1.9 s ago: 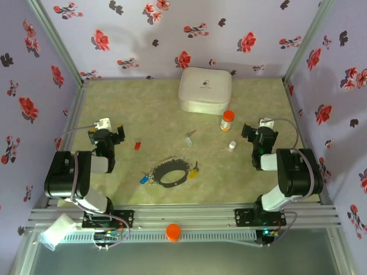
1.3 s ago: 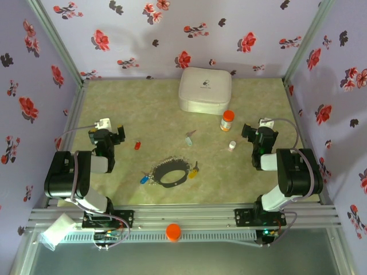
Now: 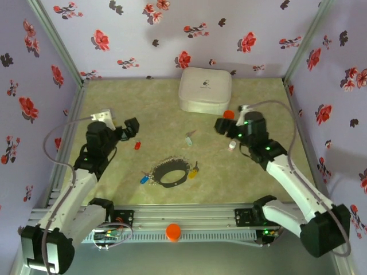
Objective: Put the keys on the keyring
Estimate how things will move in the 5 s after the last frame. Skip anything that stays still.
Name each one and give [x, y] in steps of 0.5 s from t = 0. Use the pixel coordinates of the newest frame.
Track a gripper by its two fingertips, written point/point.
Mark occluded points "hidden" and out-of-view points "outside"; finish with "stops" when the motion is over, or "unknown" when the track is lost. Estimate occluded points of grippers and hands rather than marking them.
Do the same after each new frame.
metal keyring plate with small rings: [171, 172] [171, 172] [171, 172] [171, 172] [171, 172] [175, 177] [179, 182] [181, 188] [186, 187] stops
key with blue tag: [144, 178] [144, 178] [144, 178] [144, 178] [144, 178] [150, 185] [155, 192] [158, 202] [168, 204] stops
key with yellow tag: [194, 171] [194, 171] [194, 171] [194, 171] [194, 171] [196, 171] [198, 173] [200, 176] [204, 174] [205, 171] [205, 171]
robot's left gripper: [116, 123]/[134, 119] [148, 152]/[165, 148] [149, 158]/[166, 153] [147, 157]/[164, 152] [145, 156]/[161, 150] [142, 156]/[158, 149] [146, 152]/[163, 149] [151, 151]/[168, 148] [149, 151]/[166, 148] [147, 151]/[165, 148] [146, 151]/[163, 148]
robot's right gripper: [218, 121]/[231, 124] [194, 157]/[202, 158] [192, 161]/[198, 166] [190, 163]/[194, 167] [190, 164]/[192, 167] [192, 165]/[192, 165] [194, 166]/[195, 166] [193, 170]/[193, 171] [195, 165]/[195, 165] [191, 161]/[198, 161] [187, 166]/[192, 164]

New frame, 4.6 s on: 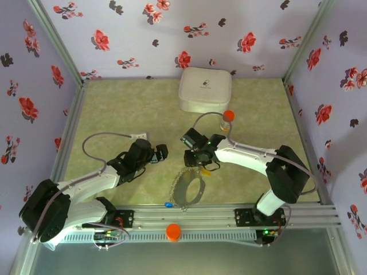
metal keyring plate with small rings: [188, 188] [188, 188] [188, 188] [188, 188] [188, 188] [188, 188] [188, 188] [189, 173] [187, 156] [182, 161] [180, 167]
key with blue tag: [170, 205] [170, 205] [170, 205] [170, 205] [170, 205] [170, 205] [170, 205] [180, 193] [188, 174] [183, 175] [180, 179]
robot's left gripper: [147, 151]/[164, 148] [146, 151]/[163, 148] [146, 151]/[163, 148] [146, 151]/[163, 148] [146, 152]/[163, 148] [146, 152]/[163, 148] [146, 152]/[163, 148] [142, 138]/[159, 142] [153, 129]/[159, 136] [169, 147]/[170, 149] [177, 158]/[177, 162]
robot's right gripper: [189, 162]/[196, 161] [188, 167]/[194, 165] [194, 167]/[199, 165] [193, 168]/[196, 167] [194, 168]/[195, 168] [194, 167]/[195, 167] [195, 167]/[195, 167] [192, 151]/[192, 151] [189, 139]/[189, 139] [183, 148]/[183, 148] [180, 154]/[180, 154]

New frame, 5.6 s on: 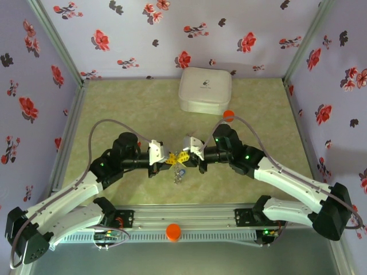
metal keyring plate with small rings: [178, 166] [179, 170] [181, 171] [182, 173] [181, 173] [181, 175] [177, 173] stops
key with blue tag: [181, 174] [186, 180] [188, 181] [189, 186] [188, 187] [179, 184] [179, 186] [180, 185] [178, 186] [177, 188] [176, 189]
robot's left gripper: [177, 161]/[177, 161] [178, 162]/[178, 162] [181, 164]/[181, 164] [181, 160]/[182, 166] [177, 164]/[177, 169] [178, 166]/[178, 167] [176, 167]/[176, 167] stops
robot's right gripper: [178, 160]/[178, 160] [187, 161]/[188, 155] [183, 164]/[184, 158] [183, 163]/[183, 163] [180, 162]/[180, 162] [179, 166]/[179, 166] [185, 164]/[186, 155] [177, 168]/[177, 161] [177, 167]/[177, 161] [179, 168]/[179, 162] [177, 166]/[177, 163]

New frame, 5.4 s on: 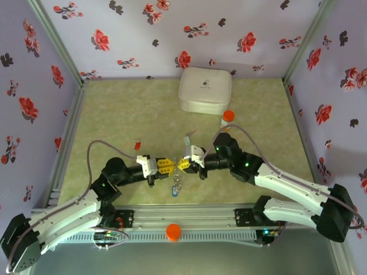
metal keyring plate with small rings: [177, 174] [180, 170] [183, 167] [185, 164] [184, 165] [183, 166] [182, 167] [184, 167] [186, 167] stops
key with blue tag: [175, 191] [176, 187] [178, 183] [179, 180] [181, 180] stops
key with red tag: [138, 145] hidden hidden hidden [138, 145] [144, 144] [163, 140] hidden hidden hidden hidden
robot's left gripper: [175, 164]/[175, 167] [168, 153]/[172, 161] [139, 134]/[152, 137] [127, 140]/[138, 138] [132, 142]/[142, 140] [142, 142]/[145, 142] [145, 147]/[150, 147] [162, 141]/[171, 140] [166, 145]/[172, 139] [166, 145]/[170, 140] [166, 141]/[166, 141]
robot's right gripper: [179, 166]/[179, 166] [181, 163]/[181, 163] [187, 156]/[187, 155] [187, 155]/[187, 155] [186, 157]/[186, 157] [186, 157]/[186, 157] [186, 157]/[186, 157] [187, 157]/[187, 157] [190, 159]/[190, 159] stops

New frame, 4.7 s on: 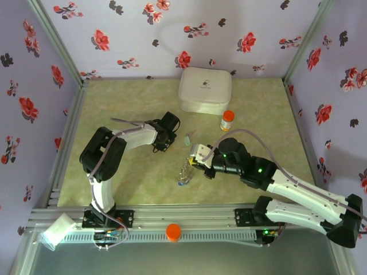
robot's left gripper: [167, 144]/[169, 142] [162, 140]/[162, 140] [148, 143]/[148, 143] [149, 148]/[154, 146] [155, 153]/[160, 151] [157, 152]/[159, 151] [157, 151]/[157, 151] [154, 153]/[159, 150] [154, 155]/[159, 152] stops

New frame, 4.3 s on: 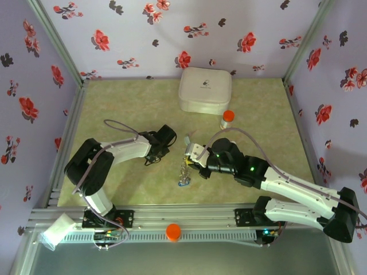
robot's left gripper: [156, 155]/[158, 153] [157, 154]/[158, 154] [157, 154]/[158, 154] [157, 154]/[157, 154] [159, 143]/[159, 143] [164, 156]/[164, 156] [161, 159]/[161, 159] stops

